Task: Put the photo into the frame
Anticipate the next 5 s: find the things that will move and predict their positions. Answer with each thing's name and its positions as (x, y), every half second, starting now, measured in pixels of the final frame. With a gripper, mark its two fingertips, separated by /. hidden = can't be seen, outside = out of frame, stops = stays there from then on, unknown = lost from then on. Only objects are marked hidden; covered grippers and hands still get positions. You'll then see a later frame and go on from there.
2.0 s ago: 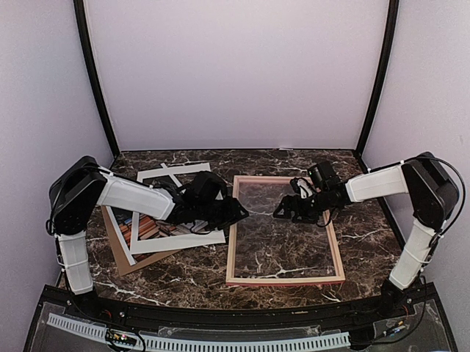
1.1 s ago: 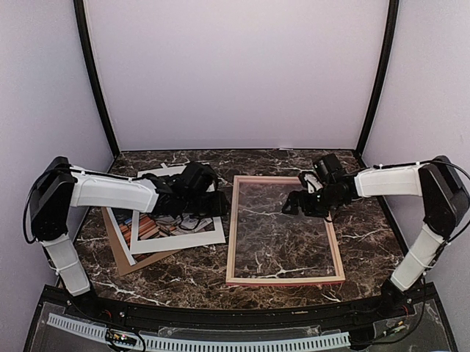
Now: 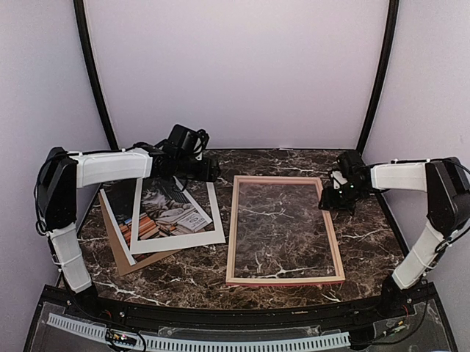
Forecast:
robot's left gripper: (202, 172)/(220, 173) (212, 172)/(229, 175) (222, 175)/(238, 182) (223, 182)/(236, 189) (227, 189)/(236, 193) (228, 191)/(233, 194) (228, 189)/(228, 189) (220, 184)/(227, 184) (223, 186)/(233, 187) (229, 191)/(239, 194) (229, 190)/(235, 193)
robot's right gripper: (319, 207)/(333, 208) (325, 217)/(330, 217) (321, 207)/(325, 206) (314, 204)/(317, 202) (314, 203)/(316, 201) (314, 203)/(317, 201) (314, 203)/(317, 201) (314, 203)/(318, 201) (312, 202)/(323, 198) stops

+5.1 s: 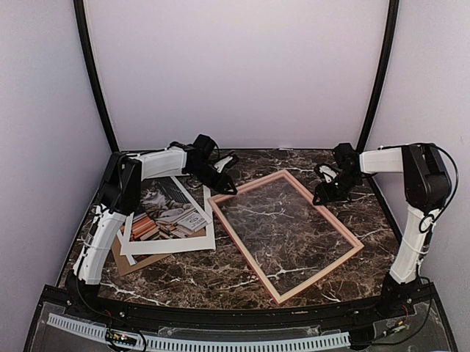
light wooden picture frame: (283, 225) (282, 224) (279, 222) (276, 220) (273, 217) (273, 218) (274, 218) (274, 219) (275, 219) (274, 218) (267, 210)
clear plastic sheet: (283, 225) (282, 224) (279, 222) (276, 220) (273, 217) (272, 217) (271, 216) (271, 216) (272, 217) (270, 214) (264, 202)
robot's left gripper: (229, 191)/(234, 193) (229, 190)/(231, 190) (227, 187)/(228, 187) (223, 183)/(223, 183) (220, 181)/(220, 181) (220, 178)/(221, 178) (220, 180)/(222, 179) (220, 183)/(222, 182) (223, 187)/(223, 187) (225, 180)/(225, 180) (230, 164)/(230, 164)
robot's right gripper: (314, 203)/(326, 200) (314, 204)/(325, 202) (314, 204)/(326, 202) (313, 204)/(325, 202) (311, 197)/(323, 195) (311, 196)/(323, 195) (310, 198)/(323, 197) (309, 197)/(321, 196) (308, 196)/(320, 196) (308, 196)/(320, 196) (307, 182)/(319, 182)

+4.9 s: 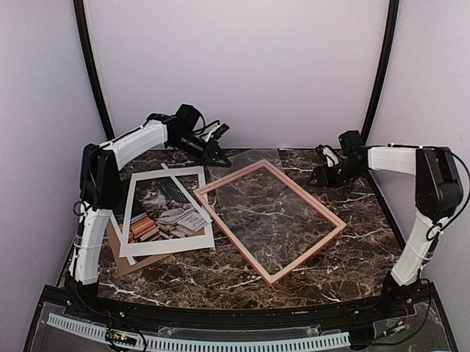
light wooden picture frame: (268, 211) (259, 202) stops
clear plastic sheet: (264, 204) (260, 188) (264, 182) (266, 173) (252, 181) (233, 203) (224, 217) (231, 205) (235, 201) (236, 205) (237, 207)
robot's left gripper: (229, 165)/(229, 165) (237, 151)/(237, 151) (244, 146)/(245, 146) (242, 130)/(242, 130) (231, 140)/(231, 140) (202, 166)/(202, 166) (191, 190)/(191, 190) (194, 169)/(194, 169) (195, 169)/(195, 169) (196, 176)/(197, 176) (194, 179)/(194, 179)
robot's right gripper: (307, 184)/(319, 184) (310, 193)/(323, 193) (316, 195)/(330, 196) (319, 191)/(334, 192) (302, 178)/(316, 177) (290, 175)/(303, 174) (271, 191)/(282, 188) (266, 203)/(275, 201) (269, 207)/(272, 207) (269, 205)/(271, 204) (268, 201)/(270, 201)

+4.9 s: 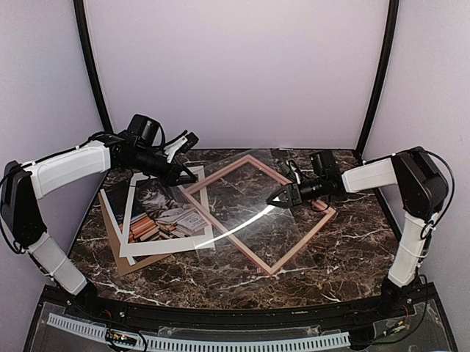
clear plastic sheet: (236, 208) (237, 207) (243, 201) (253, 184) (264, 167) (263, 161) (266, 160) (265, 169) (262, 175) (261, 179) (258, 177)
robot's left gripper: (195, 179)/(195, 179) (193, 179)/(193, 179) (188, 172)/(196, 176) (182, 175)/(197, 176) (202, 181)/(210, 176) (213, 182)/(219, 177) (222, 173)/(226, 170) (222, 169)/(223, 168) stops
robot's right gripper: (268, 202)/(270, 201) (270, 201)/(270, 201) (276, 188)/(276, 188) (283, 164)/(283, 164) (286, 146)/(286, 146) (291, 136)/(291, 136) (295, 138)/(295, 139) (299, 150)/(299, 150) (298, 157)/(298, 157) stops

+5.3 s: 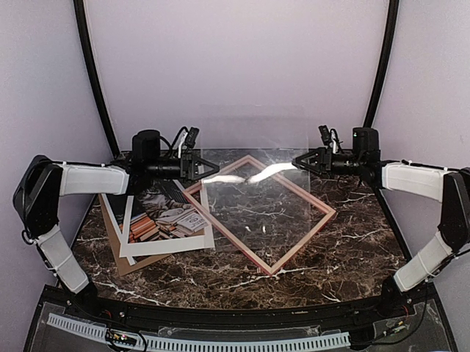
light wooden picture frame: (259, 205) (259, 205) (259, 205) (264, 204) (279, 197) (273, 209) (275, 216) stops
clear plastic sheet: (256, 176) (220, 153) (213, 143) (209, 148) (211, 149) (220, 155) (239, 164) (264, 177) (301, 182) (301, 191) (290, 200)
robot's left gripper: (218, 169)/(218, 169) (199, 136)/(199, 136) (188, 133)/(189, 133) (191, 137)/(192, 137) (193, 138)/(193, 138) (199, 138)/(199, 137) (220, 144)/(220, 144) (254, 158)/(255, 158) (281, 156)/(281, 155) (255, 195)/(255, 195) (248, 202)/(248, 202)
robot's right gripper: (297, 161)/(301, 165) (306, 177)/(322, 181) (309, 199)/(323, 198) (319, 206)/(326, 206) (329, 221)/(333, 221) (325, 239)/(329, 239) (324, 245)/(339, 246) (344, 208)/(363, 213) (363, 203)/(380, 210) (359, 204)/(375, 211) (356, 205)/(372, 212)

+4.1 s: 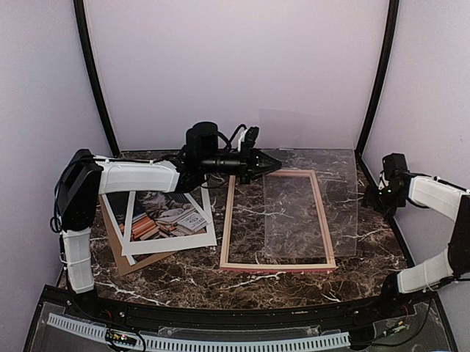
clear plastic sheet: (309, 184) (298, 193) (287, 203) (277, 211) stops
robot's left gripper: (279, 165)/(279, 165) (249, 200)/(249, 200) (248, 202)/(248, 202) (249, 199)/(249, 198) (251, 195)/(251, 195) stops
robot's right gripper: (363, 203)/(380, 210) (358, 205)/(375, 212) (355, 205)/(371, 212) (354, 206)/(369, 213) (352, 207)/(368, 213) (351, 208)/(367, 214) stops

